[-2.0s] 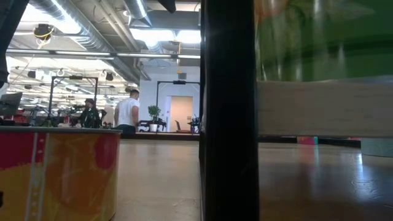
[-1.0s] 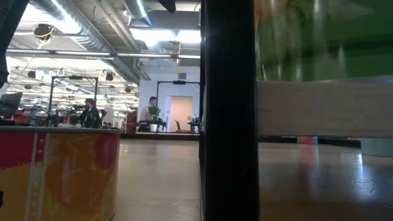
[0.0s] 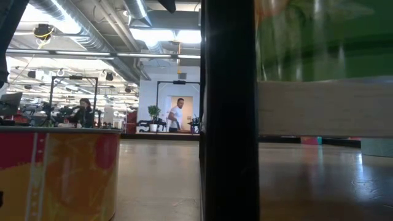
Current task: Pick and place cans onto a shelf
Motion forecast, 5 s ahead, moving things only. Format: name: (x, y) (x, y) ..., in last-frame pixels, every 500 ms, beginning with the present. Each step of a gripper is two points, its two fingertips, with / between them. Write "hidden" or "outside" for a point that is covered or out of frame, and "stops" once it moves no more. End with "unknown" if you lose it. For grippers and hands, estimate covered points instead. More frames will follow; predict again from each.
pink and teal can: (311, 136) (311, 136) (311, 136) (312, 136) (312, 136) (313, 136) (313, 136) (312, 136) (313, 136) (317, 137) (320, 137)

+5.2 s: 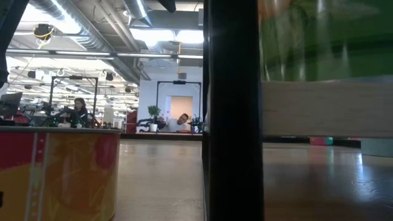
robot's right gripper: (312, 122)/(312, 122) (298, 122)/(298, 122) (279, 109)/(279, 109) (266, 101)/(266, 101) (271, 93)/(271, 93) (293, 59)/(293, 59) (362, 23)/(362, 23) outside outside outside outside

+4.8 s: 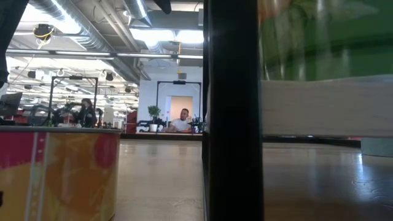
yellow and pink can: (49, 180) (49, 180) (49, 180) (49, 180) (49, 180) (49, 180) (49, 180) (50, 180) (43, 161) (33, 151) (45, 90)
robot's left gripper: (168, 14)/(169, 12) (168, 13)/(169, 11) outside outside outside outside (45, 78)/(36, 66) (39, 119)/(29, 110) (42, 133)/(33, 127) (45, 137)/(41, 135) (52, 135)/(51, 135)

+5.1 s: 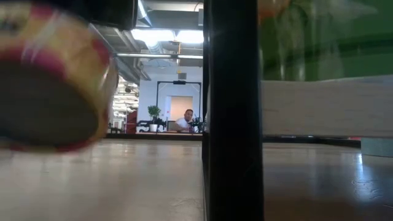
yellow and pink can: (48, 77) (95, 64) (166, 61) (203, 80) (203, 125) (206, 139) stops
robot's left gripper: (58, 114)/(57, 113) (101, 55)/(101, 55) (167, 59)/(167, 59) (205, 81)/(205, 81) (204, 124)/(204, 124) (202, 126)/(203, 126) (203, 86)/(204, 85) (181, 34)/(181, 33) outside outside outside
robot's right gripper: outside outside outside outside outside (279, 1)/(280, 2) (277, 9)/(278, 10) (258, 14)/(258, 16) (236, 47)/(235, 48) (228, 80)/(228, 80) (218, 90)/(214, 91)

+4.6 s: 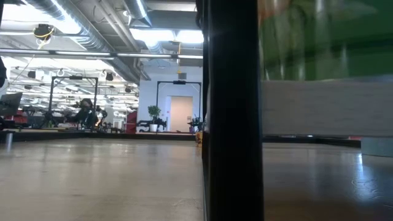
robot's right gripper: (227, 83)/(227, 83) (218, 95)/(214, 96) (220, 126)/(215, 126) (222, 130)/(217, 130) (213, 133)/(209, 133) (212, 130)/(208, 130) (211, 133)/(207, 133) (208, 136)/(205, 136) (204, 130)/(202, 130) (205, 130)/(204, 130) (211, 136)/(210, 137)

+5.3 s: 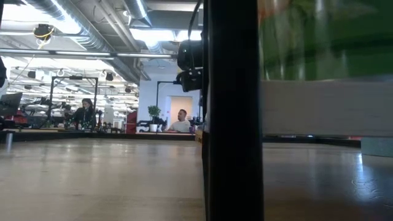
yellow and pink can: (206, 136) (209, 139) (209, 139) (209, 139) (209, 139) (209, 139) (209, 139) (209, 139) (209, 139) hidden (211, 90)
robot's right gripper: (210, 134)/(209, 135) (205, 128)/(204, 129) (212, 134)/(211, 135) (213, 135)/(211, 135) (213, 132)/(212, 132) (214, 132)/(212, 133) (212, 134)/(211, 135) (214, 140)/(213, 140) (210, 140)/(210, 140) (218, 122)/(218, 122) (216, 82)/(216, 82)

